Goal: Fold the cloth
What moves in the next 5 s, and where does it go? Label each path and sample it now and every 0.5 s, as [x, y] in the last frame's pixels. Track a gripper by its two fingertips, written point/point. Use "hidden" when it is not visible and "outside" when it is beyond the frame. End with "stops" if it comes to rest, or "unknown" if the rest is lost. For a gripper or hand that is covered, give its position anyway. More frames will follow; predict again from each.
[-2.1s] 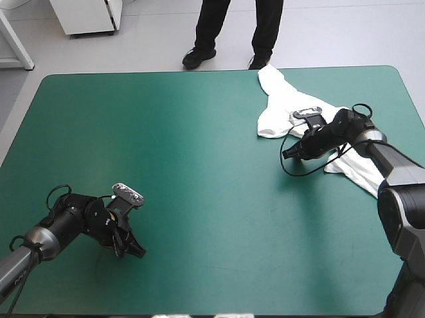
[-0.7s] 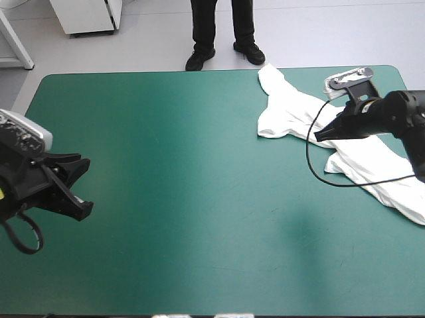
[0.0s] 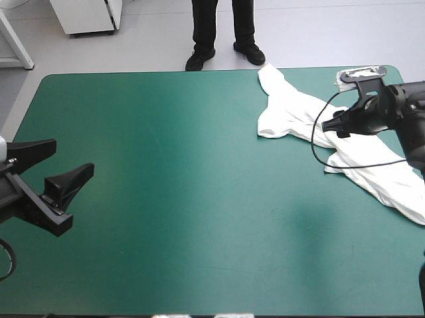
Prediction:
white T-shirt: [341, 141] [341, 141] [338, 140] [325, 133] [275, 141] [215, 179] [197, 195] stops
left gripper: [56, 144]/[94, 168] [70, 139]/[106, 160] [80, 134]/[115, 152] [77, 133]/[112, 151] [49, 129]/[88, 144] [41, 125]/[82, 140] [40, 125]/[81, 141] [44, 130]/[83, 145] [74, 147]/[104, 161] [103, 164]/[124, 176] [117, 185]/[132, 194]
right gripper: [342, 136]/[337, 115] [339, 135]/[336, 120] [333, 135]/[331, 125] [315, 136]/[314, 131] [244, 156]/[241, 154] [188, 203]/[184, 201] [176, 221]/[169, 216] [200, 206]/[185, 192] [253, 207]/[240, 189] [307, 208]/[295, 185] [326, 210]/[314, 185]

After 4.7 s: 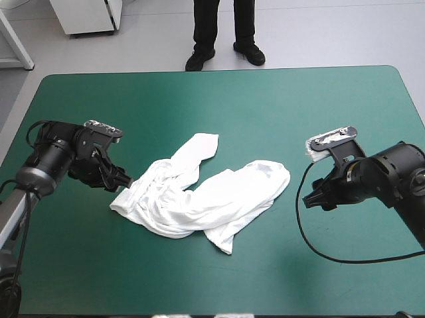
white T-shirt: [200, 193] [200, 193] [200, 193] [200, 193] [200, 193] [201, 192] [199, 179] [192, 155] [195, 160] [220, 210] [230, 194]
left gripper: [114, 171]/[132, 182] [119, 193]/[132, 202] [124, 197]/[132, 202] [128, 199]/[132, 202] [128, 199]/[132, 202] [129, 199]/[133, 202] [117, 168]/[121, 171] [73, 105]/[76, 110] [7, 76]/[12, 84] [59, 109]/[64, 119] [147, 110]/[149, 114]
right gripper: [327, 209]/[315, 184] [325, 211]/[313, 185] [306, 201]/[296, 181] [288, 193]/[280, 176] [275, 188]/[271, 176] [274, 186]/[272, 182] [285, 159]/[284, 155] [316, 105]/[317, 98] [366, 81]/[369, 67] [344, 116]/[347, 104] [295, 121]/[295, 116]

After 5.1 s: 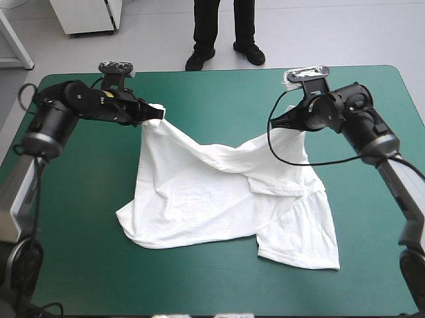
white T-shirt: [230, 191] [230, 193] [230, 193] [230, 193] [230, 193] [230, 193] [230, 193] [230, 193] [230, 193] [225, 183] [221, 170]
left gripper: [156, 110]/[157, 113] [165, 118]/[166, 121] [163, 122]/[171, 123] [140, 136]/[151, 142] [125, 165]/[136, 174] [123, 197]/[135, 204] [125, 218]/[134, 222] [129, 218]/[133, 221] [129, 218]/[133, 221] [127, 197]/[131, 200] [123, 166]/[126, 169]
right gripper: [291, 121]/[290, 117] [291, 129]/[290, 125] [290, 126]/[286, 115] [307, 128]/[301, 108] [321, 154]/[313, 131] [324, 191]/[314, 167] [328, 229]/[317, 205] [330, 267]/[322, 246] [321, 266]/[316, 250] [317, 228]/[315, 218] [322, 178]/[321, 173]

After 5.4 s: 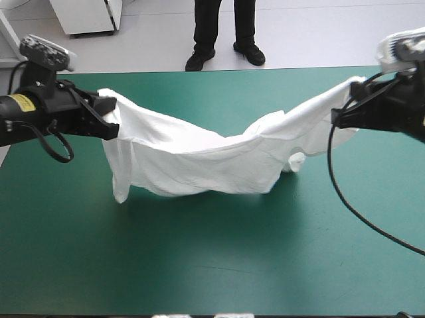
white T-shirt: [221, 149] [253, 153] [250, 186] [237, 190] [226, 183] [225, 185] [225, 185] [225, 185] [225, 185] [225, 185] [230, 182]
left gripper: [113, 99]/[116, 103] [46, 92]/[50, 103] [75, 104]/[80, 114] [134, 106]/[136, 110] [158, 115]/[161, 118] [166, 116]/[170, 118] [154, 95]/[166, 91] [112, 69]/[134, 72] [83, 66]/[119, 79] [89, 70]/[125, 84] [90, 71]/[124, 85]
right gripper: [351, 92]/[353, 85] outside outside [299, 60]/[299, 55] [288, 88]/[286, 84] [281, 105]/[278, 100] [292, 98]/[289, 83] [314, 139]/[309, 120] [312, 200]/[306, 183] [305, 202]/[302, 192] [321, 198]/[319, 194]

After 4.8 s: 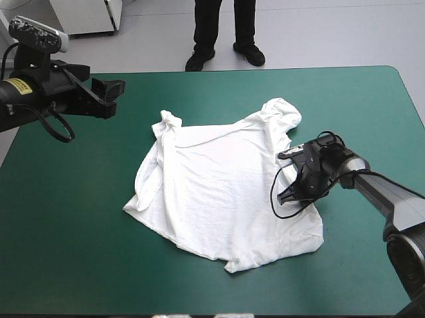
white T-shirt: [224, 185] [235, 179] [281, 179] [313, 180] stops
left gripper: [90, 70]/[125, 85] [91, 71]/[123, 85] [92, 72]/[124, 85] [93, 72]/[124, 85] [90, 73]/[121, 87] [108, 86]/[132, 97] [158, 105]/[172, 106] [189, 116]/[203, 111] [213, 129]/[226, 124] [220, 138]/[234, 132] [226, 139]/[231, 138]
right gripper: [305, 203]/[302, 199] [339, 193]/[336, 189] [391, 181]/[390, 177] [421, 175]/[420, 169] [411, 166]/[409, 153] [387, 143]/[385, 123] [329, 154]/[322, 131] [297, 200]/[285, 178] [316, 232]/[301, 210] [314, 236]/[299, 213] [299, 235]/[281, 218]

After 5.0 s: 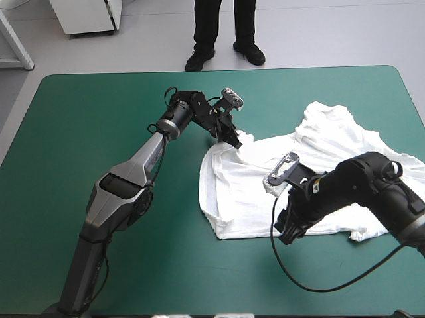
white T-shirt: [313, 180] [313, 180] [313, 180] [313, 180] [313, 180] [312, 178] [303, 164] [280, 140] [266, 123] [252, 106] [244, 96]
left gripper: [226, 139]/[230, 138] [217, 140]/[220, 140] [211, 140]/[214, 139] [209, 140]/[212, 139] [209, 140]/[212, 139] [207, 126]/[210, 125] [194, 81]/[196, 78] [171, 48]/[175, 42] outside outside outside
right gripper: [298, 235]/[281, 218] [253, 240]/[236, 230] [237, 239]/[222, 229] [223, 239]/[210, 227] [219, 231]/[215, 227] [237, 231]/[234, 227] [280, 170]/[277, 166] [351, 95]/[345, 89] outside outside outside

